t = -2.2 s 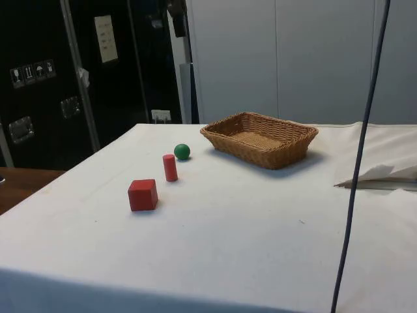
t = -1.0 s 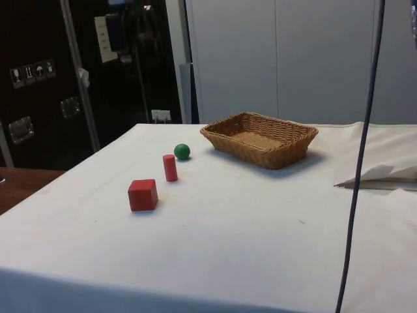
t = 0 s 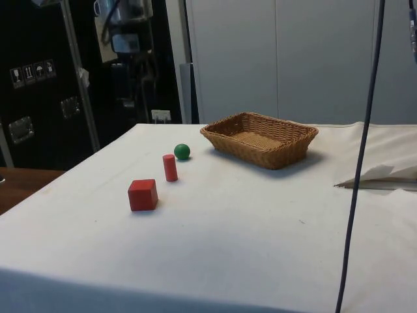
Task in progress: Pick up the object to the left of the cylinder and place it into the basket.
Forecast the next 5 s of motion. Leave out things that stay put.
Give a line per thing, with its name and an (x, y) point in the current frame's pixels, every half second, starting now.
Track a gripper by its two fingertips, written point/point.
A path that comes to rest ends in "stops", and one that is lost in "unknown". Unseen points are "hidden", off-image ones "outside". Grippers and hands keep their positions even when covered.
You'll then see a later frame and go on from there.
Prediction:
red cube: (143, 195) (143, 195) (143, 195) (143, 195) (143, 195) (143, 195) (144, 194) (144, 189) (143, 178) (141, 164) (145, 145)
robot gripper: (130, 115)/(150, 102) (132, 137)/(149, 119) (134, 159)/(148, 138) (134, 179)/(147, 157) (135, 194)/(147, 171) (138, 202)/(149, 180) (140, 203)/(148, 185) (142, 198)/(148, 182) (141, 186)/(147, 171) (139, 172)/(145, 158) (142, 153)/(148, 140)

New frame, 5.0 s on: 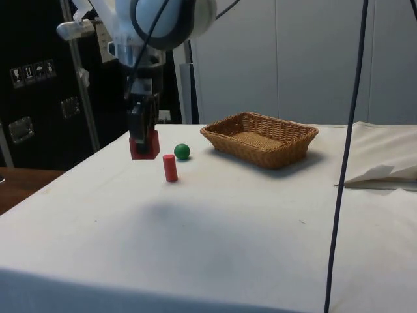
red cube: (145, 145) (151, 131) (158, 117) (167, 105) (179, 98) (195, 96) (208, 95) (219, 95) (234, 98) (245, 106) (252, 115)
robot gripper: (142, 153)/(148, 140) (149, 138)/(154, 127) (155, 123)/(161, 114) (165, 111)/(170, 103) (178, 102)/(182, 95) (195, 100)/(198, 94) (208, 100)/(210, 93) (220, 100)/(220, 93) (235, 102)/(234, 96) (247, 111)/(244, 103) (254, 121)/(252, 113)

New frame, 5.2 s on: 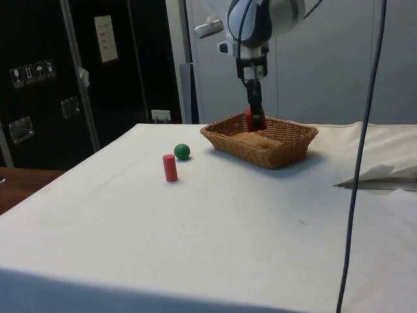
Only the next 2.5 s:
red cube: (255, 119) (256, 125) (258, 130) (259, 136) stops
robot gripper: (257, 125)/(255, 117) (258, 130)/(256, 120) (258, 134)/(256, 123) (259, 138)/(257, 126) (250, 130)/(249, 118) (242, 123)/(242, 111)

